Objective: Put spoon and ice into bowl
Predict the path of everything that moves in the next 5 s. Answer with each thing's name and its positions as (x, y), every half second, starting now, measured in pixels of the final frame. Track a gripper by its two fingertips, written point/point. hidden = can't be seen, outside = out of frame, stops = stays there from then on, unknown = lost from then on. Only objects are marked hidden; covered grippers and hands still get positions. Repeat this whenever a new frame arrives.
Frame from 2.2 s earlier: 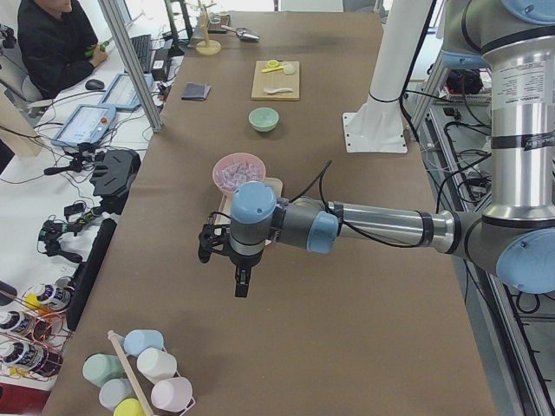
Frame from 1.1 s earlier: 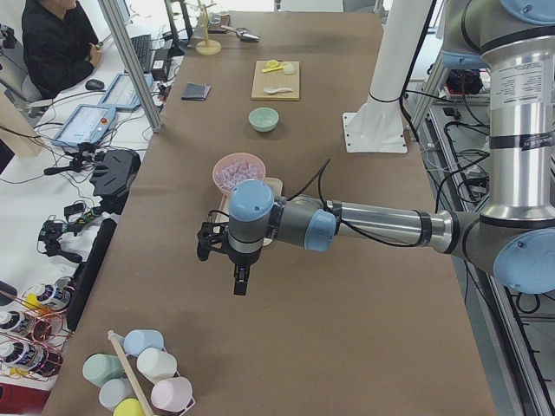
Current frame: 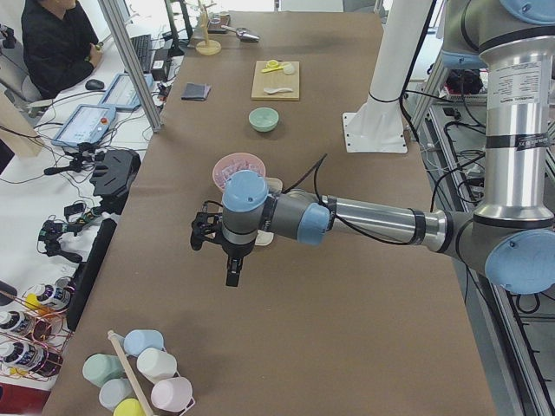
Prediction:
robot's left gripper: (232, 281)/(237, 251) (232, 282)/(237, 251) (232, 281)/(237, 251) (233, 278)/(238, 248) (233, 277)/(239, 247) (234, 276)/(239, 247) (223, 262)/(231, 234) (203, 215)/(218, 193) (196, 168)/(213, 150) (214, 148)/(224, 131) (227, 156)/(236, 140)
robot's right gripper: (281, 9)/(282, 2) (280, 8)/(281, 1) (280, 8)/(281, 2) (280, 8)/(281, 2) (280, 8)/(281, 2) (280, 8)/(281, 2) (278, 8)/(279, 1) (275, 7)/(276, 1) (273, 5)/outside (271, 8)/(269, 4) (265, 18)/(265, 14)

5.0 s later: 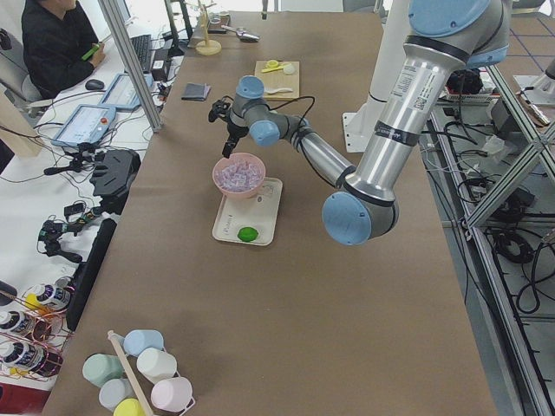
clear ice cube: (226, 172) (226, 172) (226, 172) (226, 172) (226, 172) (225, 168) (221, 158) (230, 131) (239, 108) (246, 108) (253, 108)
robot's left gripper: (227, 157)/(236, 141) (223, 170)/(232, 155) (224, 173)/(230, 163) (225, 176)/(232, 165) (229, 177)/(234, 167) (232, 166)/(234, 162) (224, 158)/(227, 154) (223, 127)/(225, 123) (245, 111)/(246, 106) (255, 112)/(256, 108) (260, 110)/(261, 105)
robot's right gripper: (265, 18)/(265, 15) (262, 28)/(263, 24) (260, 31)/(261, 27) (262, 36)/(263, 32) (264, 40)/(264, 35) (264, 40)/(264, 36) (266, 49)/(265, 44) (272, 68)/(273, 62) (277, 79)/(278, 71) (279, 85)/(279, 78) (279, 92)/(278, 85)

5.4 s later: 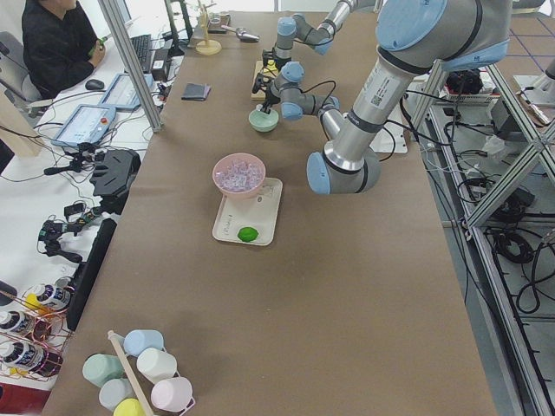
white spoon: hidden hidden hidden hidden (268, 101) (270, 111) (271, 119) stops
clear ice cube: (259, 107) (259, 111) hidden hidden hidden hidden (263, 124) stops
robot's left gripper: (262, 110)/(264, 106) (263, 113)/(264, 109) (259, 116)/(264, 102) (226, 132)/(236, 115) (193, 158)/(208, 140) (182, 168)/(198, 150) (181, 171)/(197, 152) (177, 179)/(192, 159) (175, 219)/(190, 198) (185, 279)/(201, 255) (208, 289)/(221, 261)
robot's right gripper: (278, 91)/(278, 88) (274, 88)/(274, 86) (266, 82)/(266, 81) (258, 86)/(258, 84) (267, 101)/(267, 99) (271, 109)/(271, 107) (266, 108)/(267, 103) (252, 83)/(250, 73) (255, 44)/(250, 34) (256, 29)/(254, 18) (266, 10)/(264, 2)

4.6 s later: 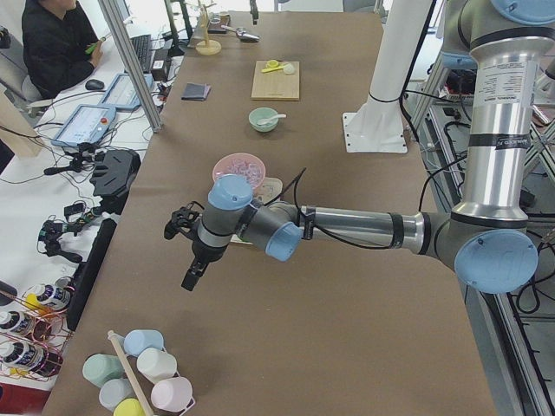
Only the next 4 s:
robot's left gripper: (189, 286)/(205, 261) (211, 287)/(223, 259) (219, 272)/(226, 242) (233, 285)/(237, 254) (234, 290)/(238, 259) (232, 289)/(236, 258) stops
robot's right gripper: (257, 24)/(254, 14) (269, 9)/(267, 1) (278, 8)/(277, 1) stops

